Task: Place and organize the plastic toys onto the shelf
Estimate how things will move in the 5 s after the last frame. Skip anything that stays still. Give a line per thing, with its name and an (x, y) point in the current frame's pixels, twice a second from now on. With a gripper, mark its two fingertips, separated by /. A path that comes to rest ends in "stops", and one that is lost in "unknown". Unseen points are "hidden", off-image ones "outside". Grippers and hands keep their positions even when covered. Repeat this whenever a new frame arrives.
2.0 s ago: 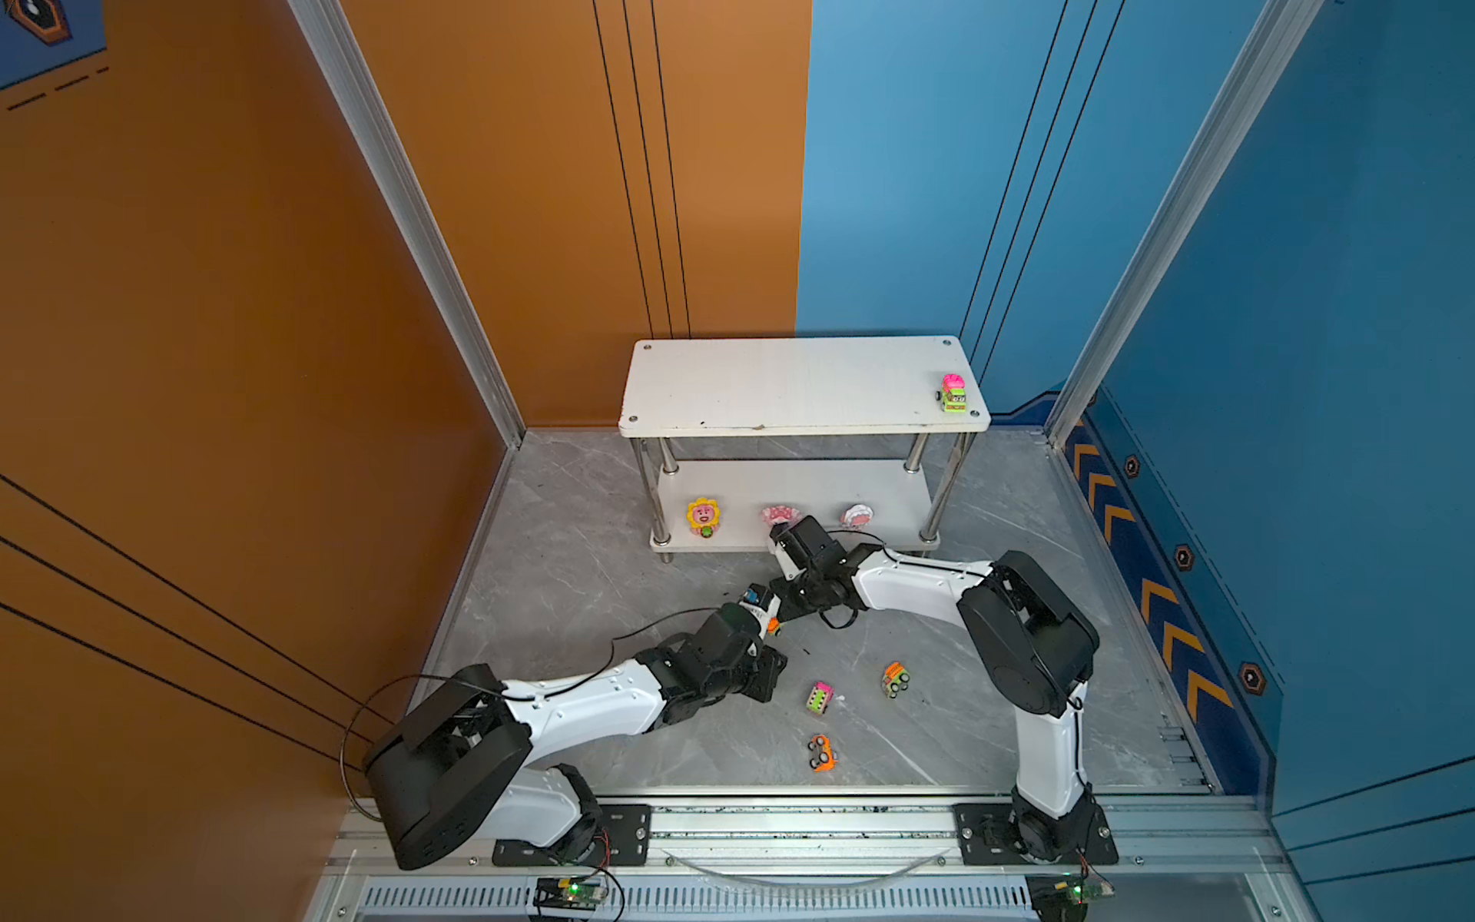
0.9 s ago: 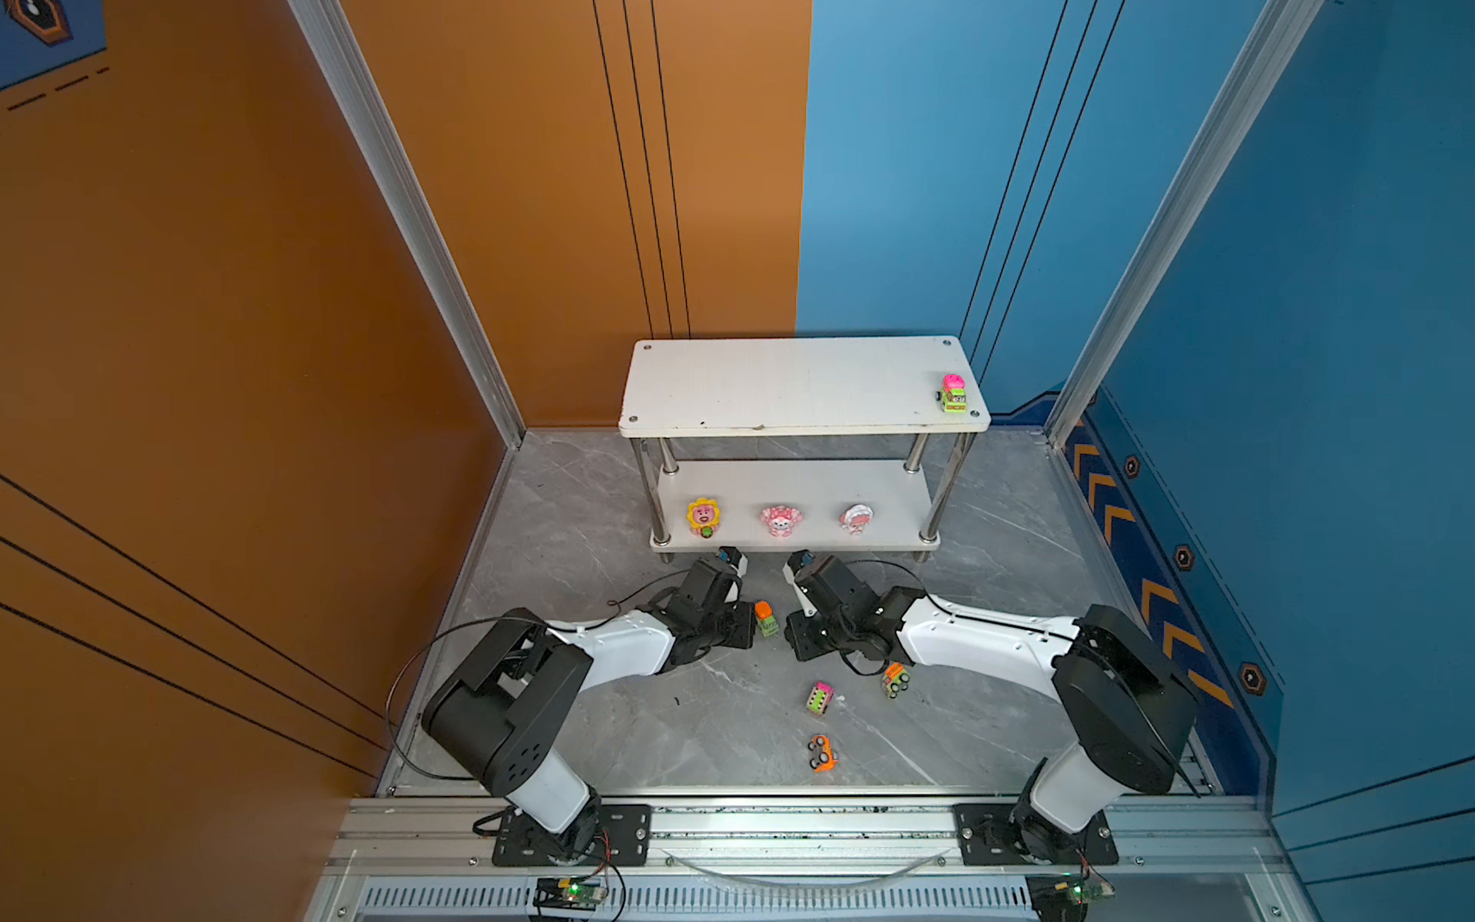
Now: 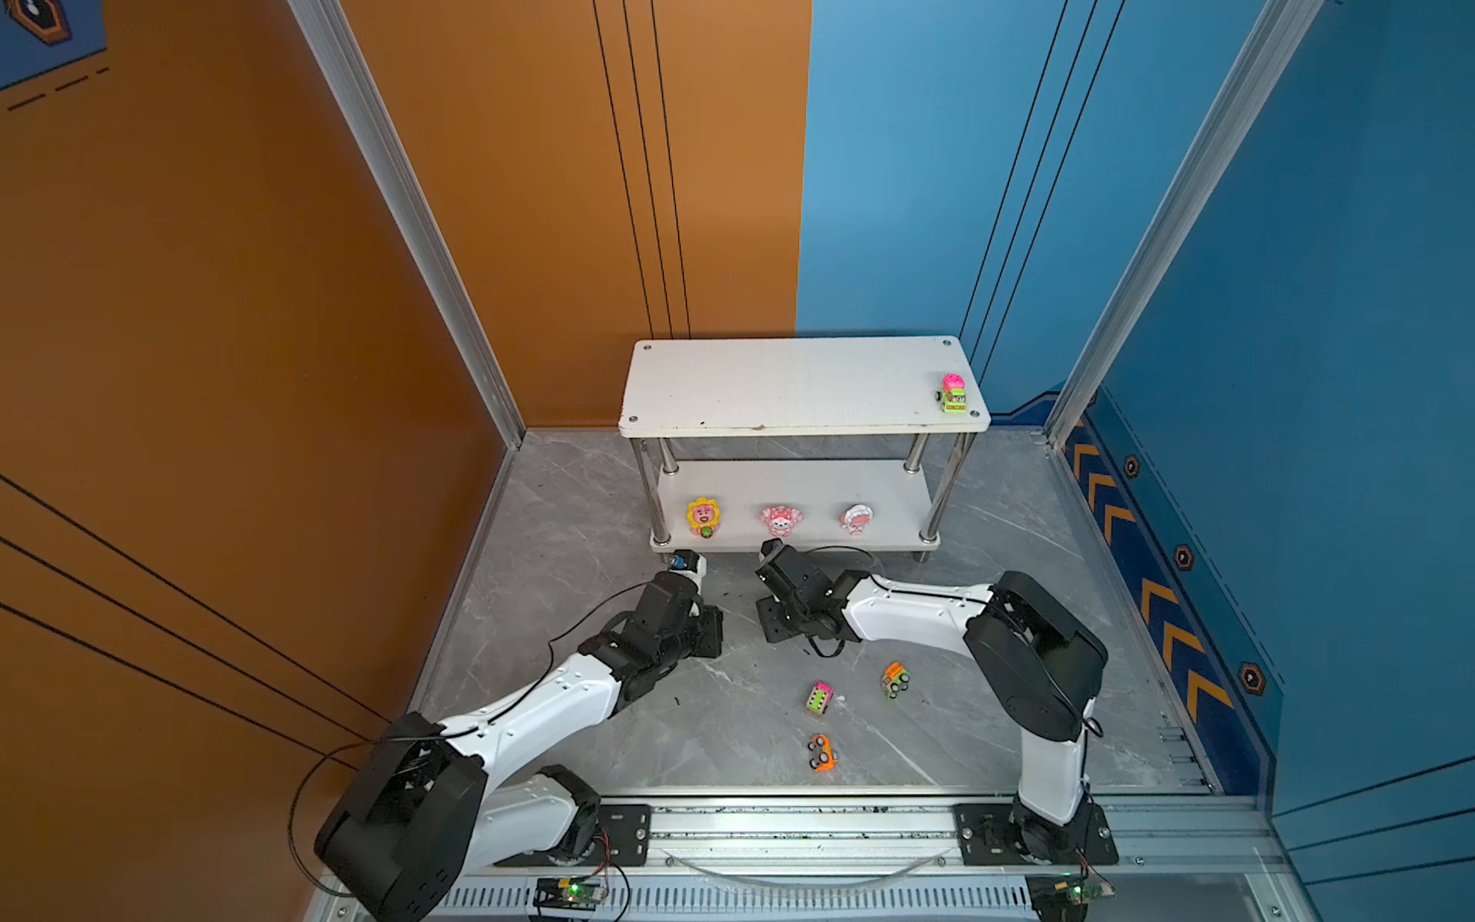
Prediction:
green toy truck with orange top: hidden hidden (853, 502) (889, 415) (901, 398) stops
robot's left gripper: (714, 615)/(722, 616) (686, 628)/(699, 628) (678, 628)/(693, 628) (677, 630)/(693, 630) (677, 633)/(694, 633) (676, 635)/(694, 635) (675, 635)/(695, 635) (672, 635)/(696, 635) (669, 636)/(695, 636) (689, 646)/(713, 648) (687, 641)/(713, 643)
robot's right gripper: (762, 618)/(788, 609) (767, 616)/(780, 611) (825, 544)/(841, 539) (890, 415)/(909, 413) (892, 410)/(910, 409) (892, 405)/(910, 404) (878, 403)/(910, 402) (879, 411)/(921, 409) (871, 561)/(899, 552) (839, 682)/(842, 681) (819, 726)/(822, 724)

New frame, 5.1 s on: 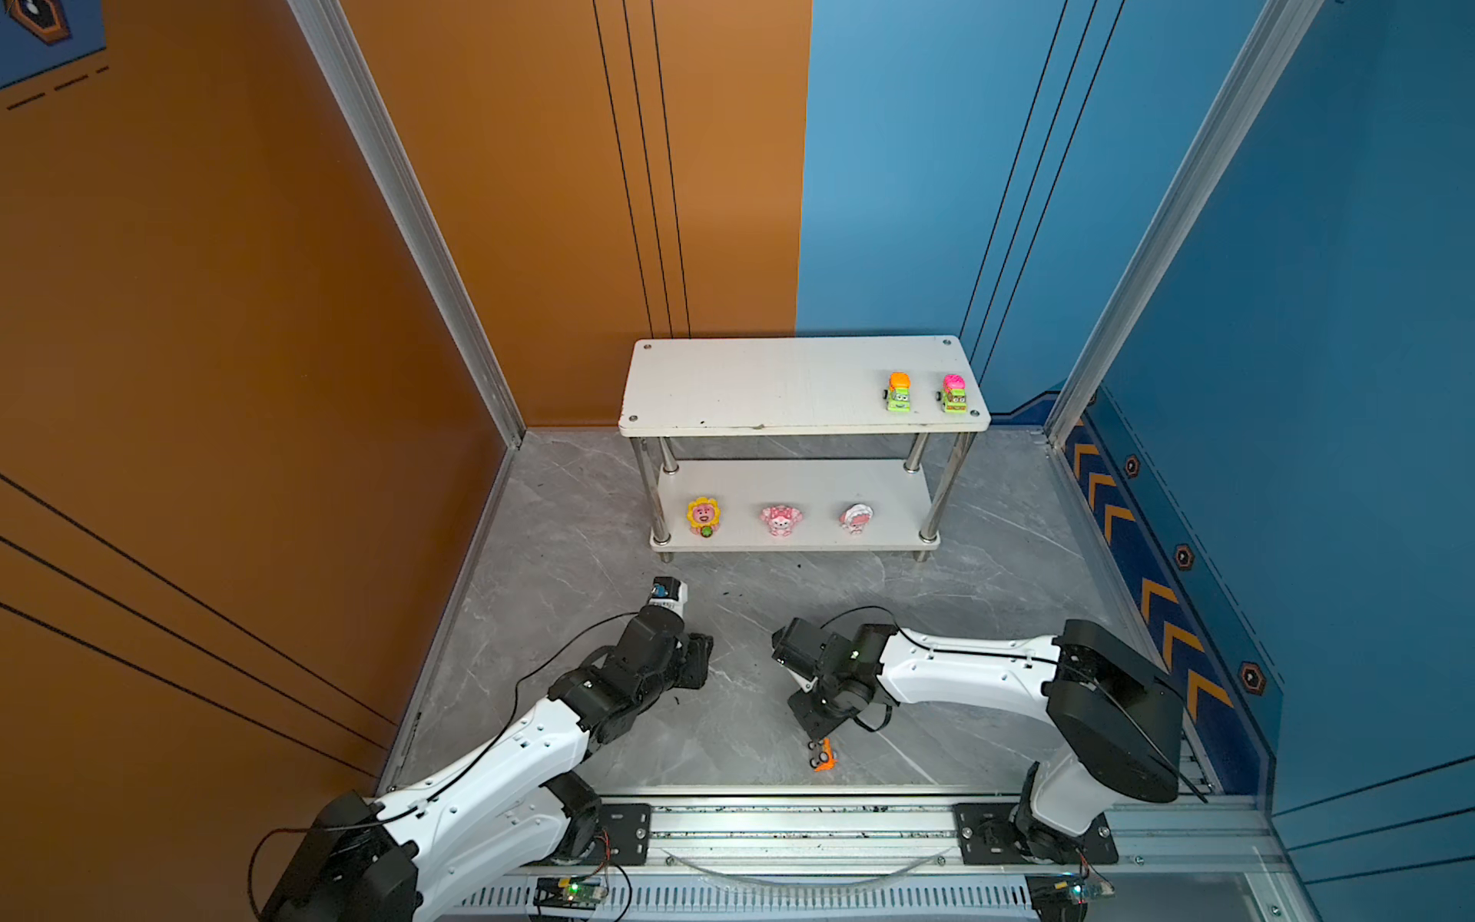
pink and green toy car: hidden (802, 673) hidden hidden hidden (844, 406) (840, 402) (837, 397) stops
robot's right gripper: (809, 717)/(812, 715) (782, 641)/(795, 634) (785, 687)/(820, 668) (788, 683)/(813, 672) (797, 663)/(811, 656) (829, 451)/(848, 445) (813, 414)/(831, 409) (834, 402)/(851, 398) (824, 404)/(846, 400) (815, 407)/(848, 402) (805, 412)/(839, 406)

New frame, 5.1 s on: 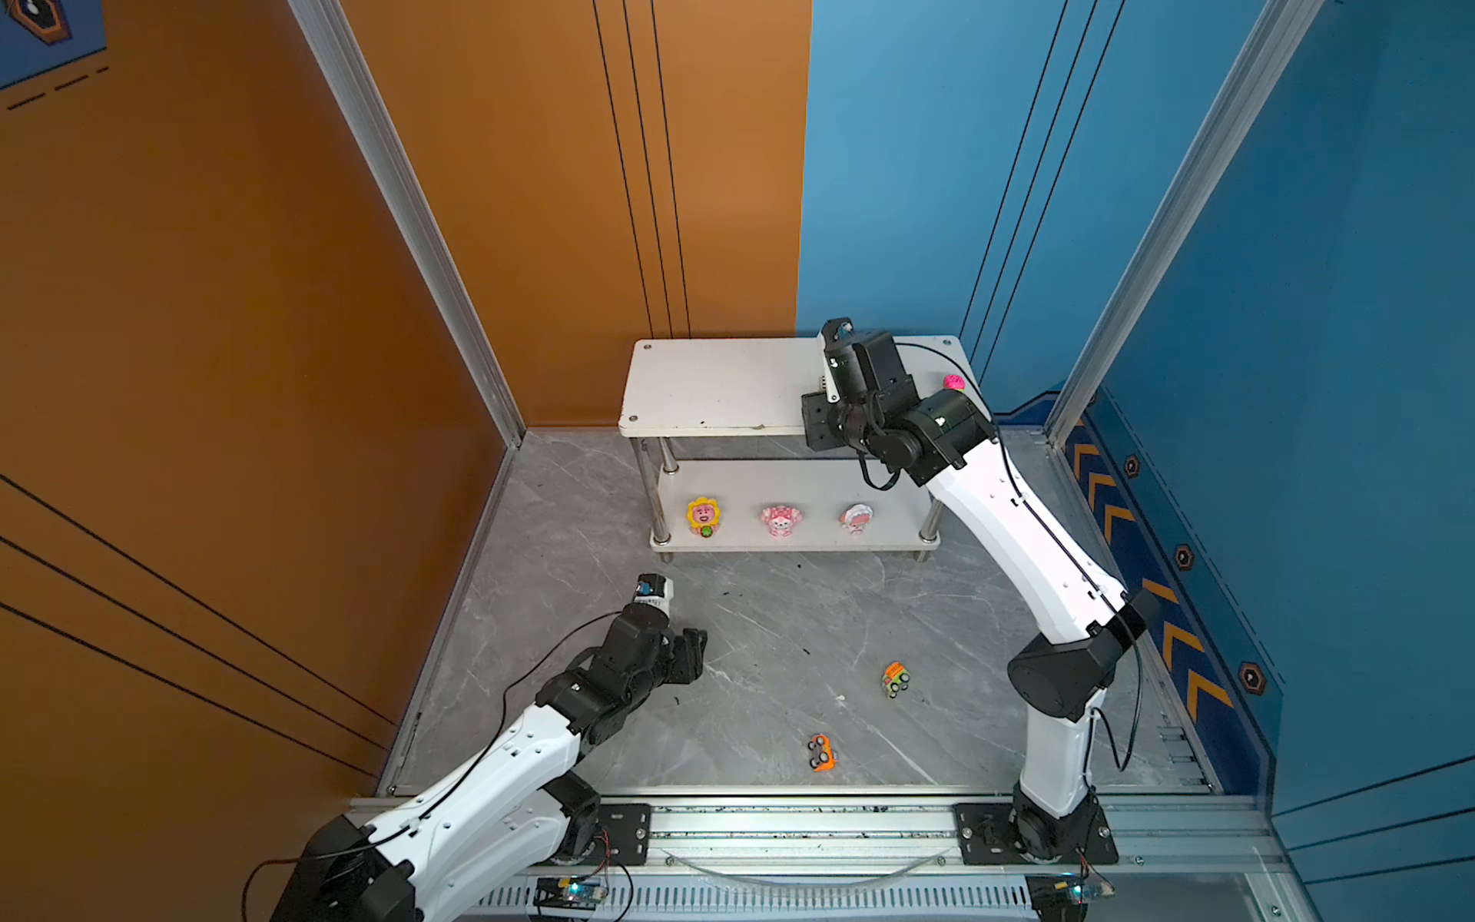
orange and green toy car: (894, 680) (894, 680) (894, 680) (894, 680) (897, 691) (900, 701) (903, 712) stops
robot's left gripper: (671, 635)/(705, 636) (670, 636)/(704, 636) (685, 641)/(715, 643) (694, 641)/(725, 643) (696, 641)/(727, 643) stops
robot's right gripper: (805, 412)/(839, 405) (840, 472)/(881, 461) (920, 645)/(922, 644) (910, 662)/(912, 662) (898, 669)/(900, 669) (903, 685)/(904, 685) (917, 707)/(918, 707) (919, 718)/(920, 718) (916, 722)/(918, 722) (919, 745)/(920, 745) (919, 737)/(920, 737)

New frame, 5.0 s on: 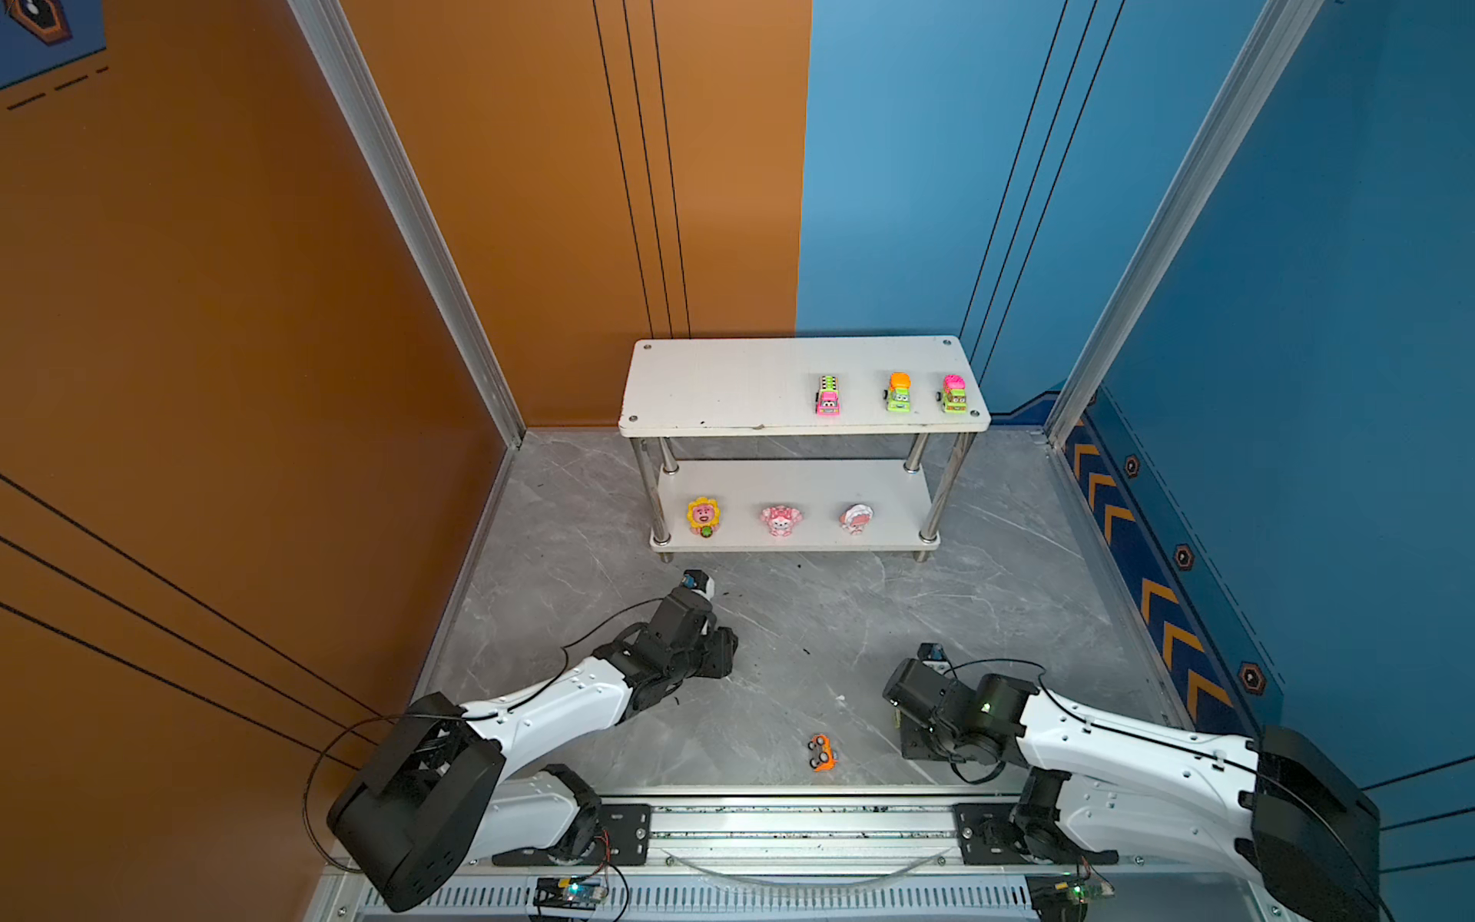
orange and green toy car: (903, 719) (906, 680) hidden hidden hidden hidden (758, 417) (765, 406) (756, 398) stops
robot's right gripper: (919, 737)/(920, 737) (914, 671)/(916, 671) (907, 663)/(944, 669) (886, 683)/(914, 684) (883, 662)/(897, 661) (800, 509)/(816, 505) (752, 436)/(768, 431) (757, 415)/(774, 411) (749, 405)/(765, 401) (741, 407)/(766, 402) (737, 408)/(767, 402)

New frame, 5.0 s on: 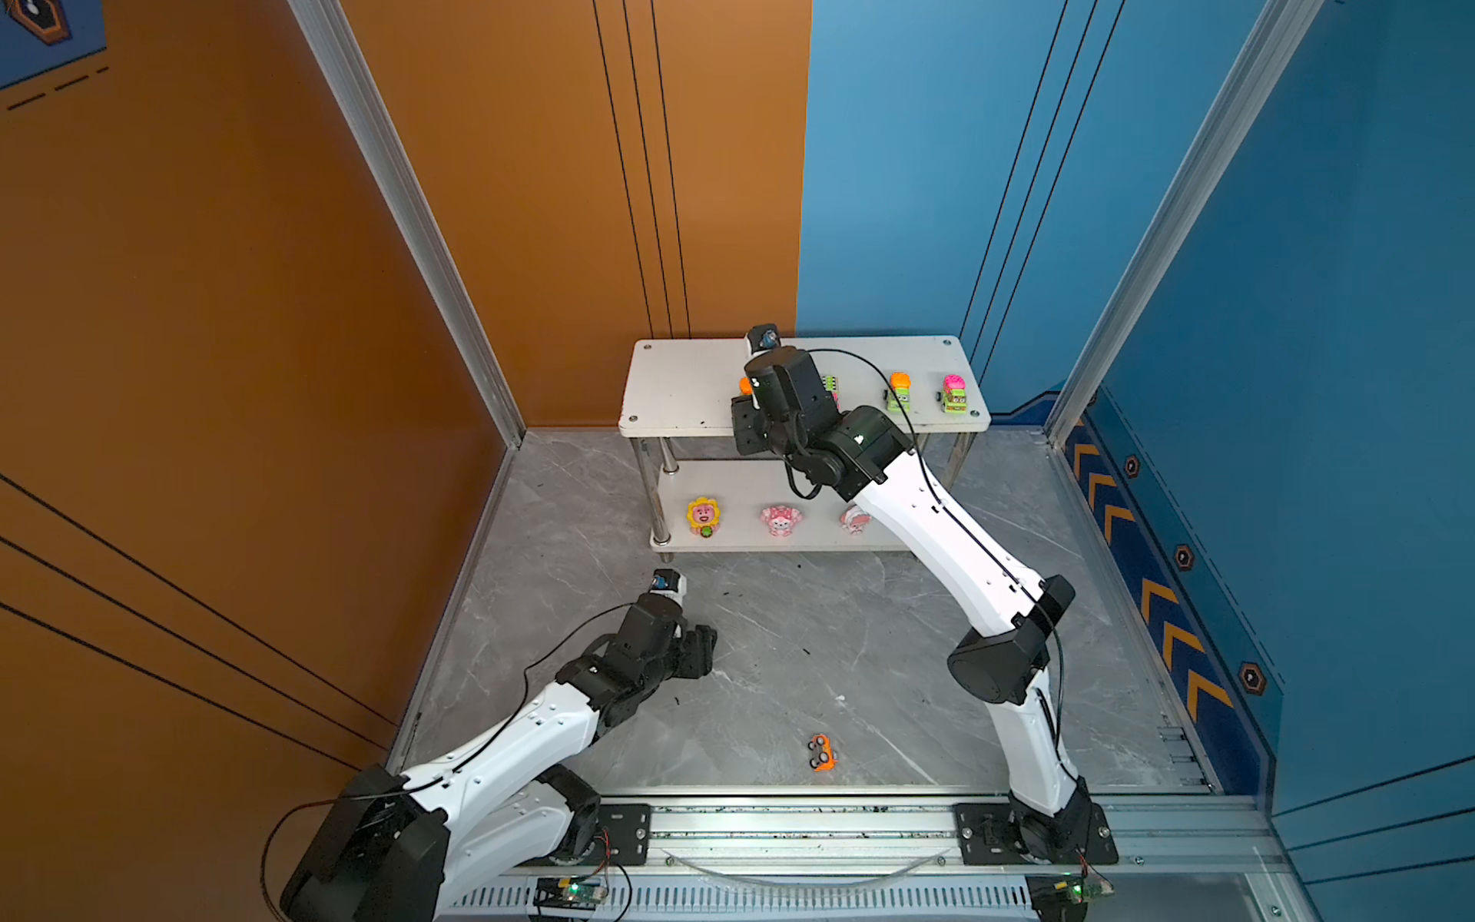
orange toy car: (821, 751) (821, 751) (821, 751) (821, 751) (821, 751) (821, 751) (807, 751) (779, 749) (776, 742) (771, 745) (751, 747)
robot's left gripper: (679, 633)/(715, 635) (679, 633)/(715, 634) (677, 628)/(715, 630) (676, 630)/(714, 632) (678, 634)/(715, 637) (722, 648)/(757, 662) (731, 653)/(766, 666) (719, 649)/(754, 659) (723, 662)/(733, 665) (703, 661)/(715, 664) (697, 668)/(712, 670)
robot's right gripper: (737, 408)/(767, 402) (741, 406)/(767, 402) (747, 402)/(769, 402) (724, 407)/(761, 404) (830, 435)/(869, 428) (855, 661)/(856, 660) (827, 755)/(828, 754) (786, 749)/(787, 748) (775, 718)/(776, 717) (775, 738)/(776, 737) (759, 734)/(761, 733)

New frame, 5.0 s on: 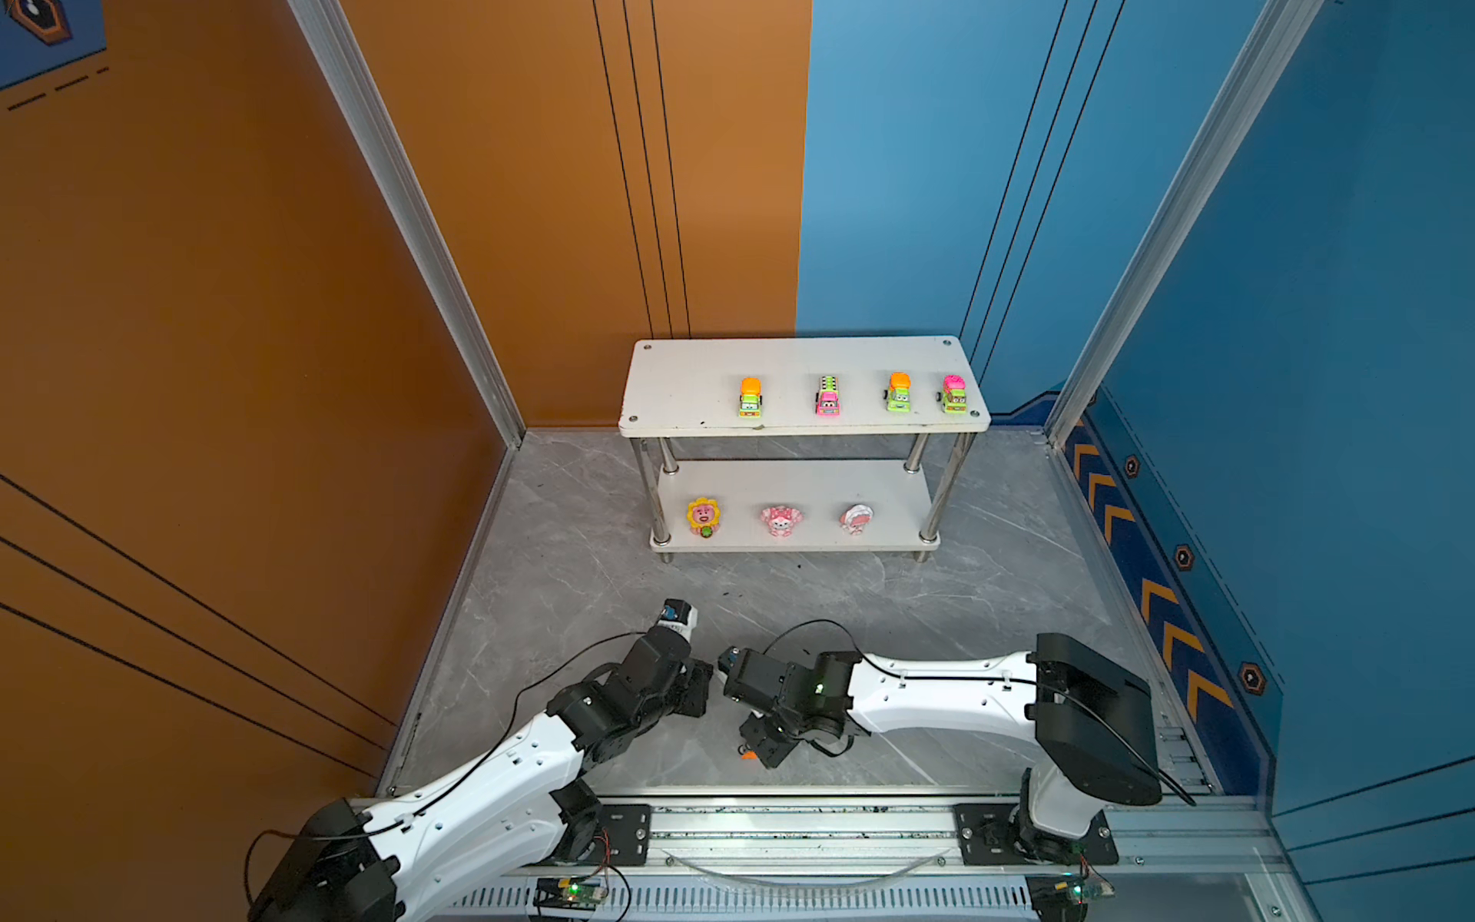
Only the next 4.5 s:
orange toy car: (751, 747) (751, 740) (750, 742) (742, 741) (731, 738) (728, 739) (720, 729) (717, 694) hidden hidden
robot's left gripper: (697, 668)/(712, 670) (752, 718)/(753, 719) (748, 741)/(749, 741) (728, 739)/(729, 740) (709, 736)/(710, 737) (691, 697)/(692, 697) (668, 682)/(670, 682) (668, 686)/(681, 687) (694, 700)/(728, 708) (710, 689)/(741, 696)
robot's right gripper: (759, 734)/(761, 733) (804, 677)/(805, 676) (806, 684)/(807, 684) (808, 682)/(809, 682) (801, 691)/(802, 691) (761, 752)/(762, 751) (699, 748)/(700, 747) (700, 655)/(701, 655) (745, 626)/(746, 626) (770, 633)/(771, 632)

